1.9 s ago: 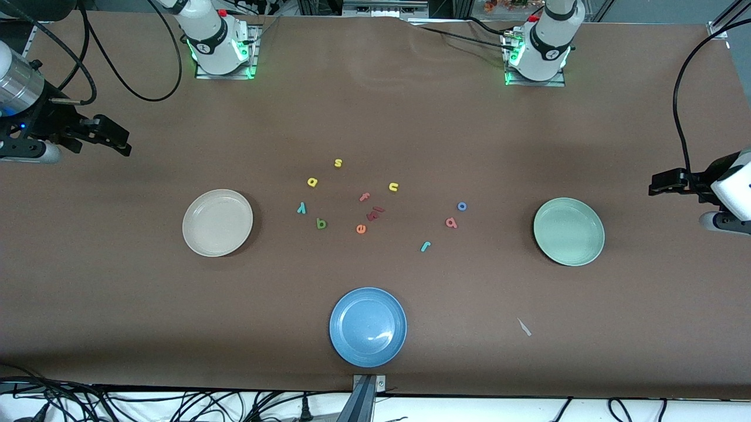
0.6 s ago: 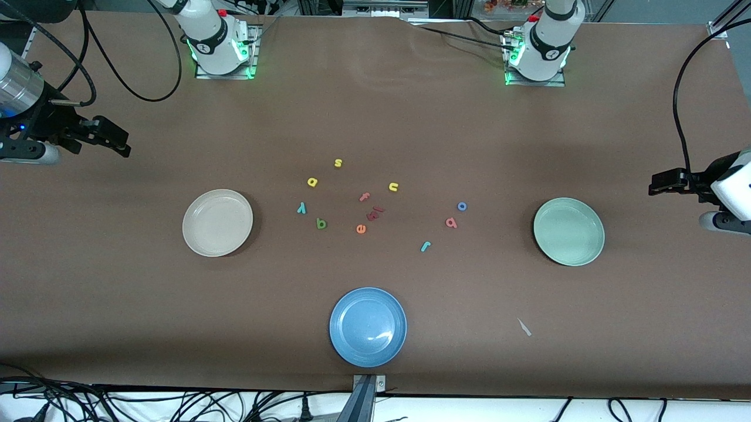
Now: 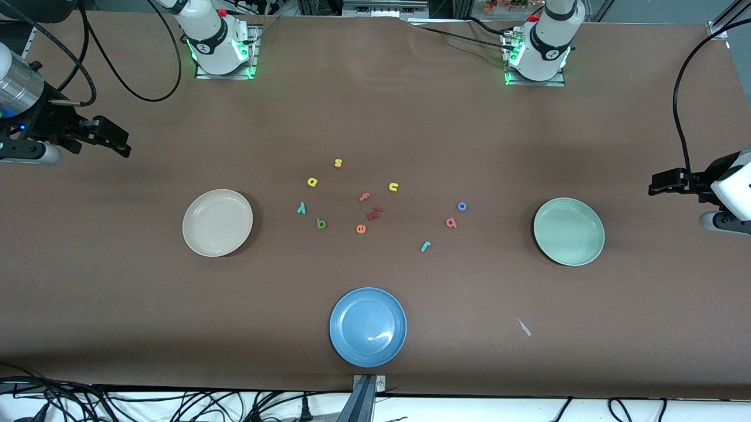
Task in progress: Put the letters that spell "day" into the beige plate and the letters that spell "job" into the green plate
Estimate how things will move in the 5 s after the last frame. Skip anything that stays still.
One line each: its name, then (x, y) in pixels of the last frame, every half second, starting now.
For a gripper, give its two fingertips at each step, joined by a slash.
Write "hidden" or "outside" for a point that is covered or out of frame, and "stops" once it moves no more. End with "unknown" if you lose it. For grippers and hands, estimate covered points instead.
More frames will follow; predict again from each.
robot's left gripper: (651, 190)/(697, 197) (651, 190)/(697, 197) (648, 190)/(693, 197) (646, 191)/(691, 197) (646, 191)/(690, 197) (644, 191)/(689, 197) (644, 191)/(688, 197) (640, 193)/(684, 197) (559, 203)/(599, 200) (488, 214)/(521, 207) (458, 218)/(487, 209)
robot's right gripper: (82, 150)/(127, 153) (82, 150)/(127, 153) (82, 150)/(127, 153) (82, 150)/(127, 153) (82, 150)/(127, 153) (83, 150)/(128, 153) (83, 150)/(128, 153) (83, 150)/(128, 153) (83, 150)/(128, 153) (96, 147)/(140, 149) (175, 162)/(216, 161)

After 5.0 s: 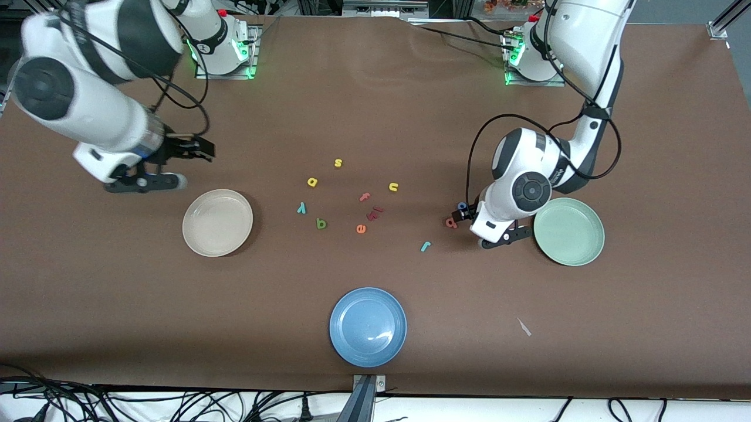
teal letter y: (302, 209) (302, 209) hidden hidden hidden hidden hidden hidden hidden hidden (216, 222)
blue letter o: (462, 206) hidden hidden hidden hidden hidden hidden hidden hidden hidden (575, 220)
robot's left gripper: (459, 217)/(488, 208) (453, 216)/(474, 207) (448, 206)/(465, 199) (450, 207)/(465, 201) (453, 206)/(461, 203) (459, 210)/(466, 207) (548, 206)/(556, 203) (574, 216)/(581, 214) (567, 227)/(592, 220) (491, 227)/(519, 213) (447, 230)/(468, 219)
robot's right gripper: (168, 161)/(209, 159) (246, 189)/(281, 192) (285, 207)/(307, 209) (290, 211)/(309, 213) (295, 212)/(307, 213) (296, 213)/(304, 214) (250, 222)/(259, 221) (206, 224)/(215, 223) (206, 226)/(222, 224) (208, 220)/(241, 219) (270, 216)/(301, 217)

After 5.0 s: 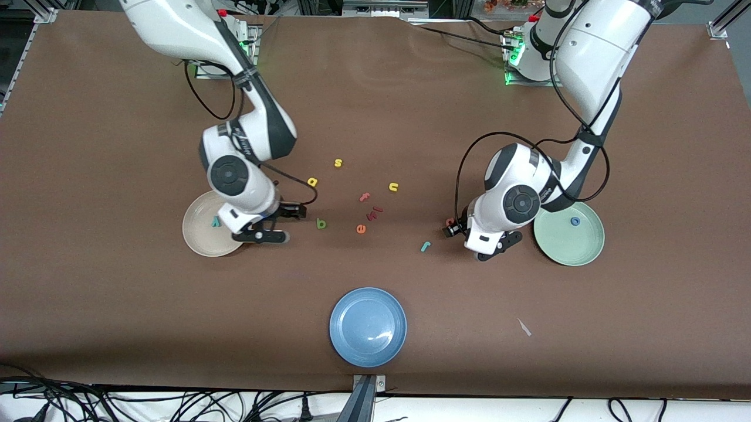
green letter d: (320, 223) hidden hidden hidden hidden hidden hidden (228, 212) stops
red letter b: (451, 223) hidden hidden hidden hidden (562, 212) (559, 220) hidden hidden hidden hidden
robot's left gripper: (448, 230)/(469, 218) (443, 232)/(461, 222) (443, 229)/(457, 221) (445, 227)/(454, 222) (457, 227)/(464, 223) (547, 216)/(555, 213) (557, 223)/(571, 218) (521, 229)/(551, 215) (445, 247)/(469, 229) (426, 255)/(449, 241) (422, 247)/(444, 243)
robot's right gripper: (265, 216)/(297, 217) (306, 226)/(328, 225) (313, 228)/(324, 227) (312, 225)/(321, 225) (229, 233)/(239, 232) (220, 216)/(229, 215) (212, 211)/(243, 209) (276, 184)/(305, 192) (300, 176)/(317, 182) (303, 178)/(316, 183) (307, 181)/(314, 184)

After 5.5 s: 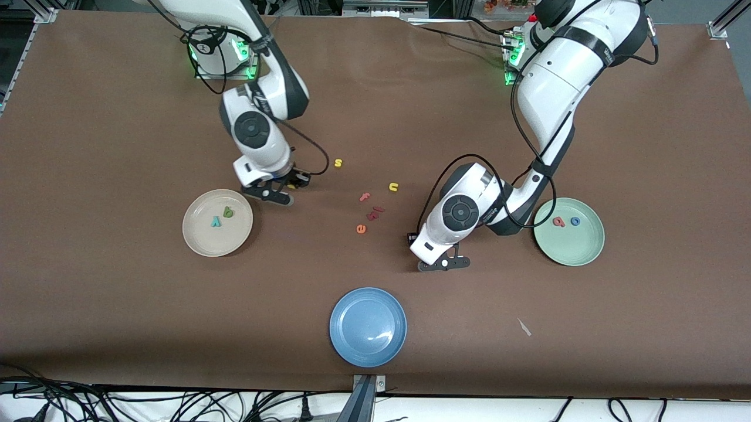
robot's left gripper: (417, 244)/(437, 242) (422, 245)/(434, 245) (425, 249)/(435, 248) (430, 251)/(432, 251) (507, 236)/(510, 236) (562, 233)/(564, 233) (557, 243)/(571, 239) (604, 247)/(639, 237) (630, 218)/(674, 215) (627, 209)/(672, 207) (627, 204)/(670, 205)
robot's right gripper: (286, 184)/(294, 186) (217, 200)/(227, 201) (198, 208)/(208, 207) (187, 208)/(219, 206) (182, 213)/(221, 207) (119, 207)/(168, 203) (72, 156)/(117, 155) (72, 145)/(118, 145) stops

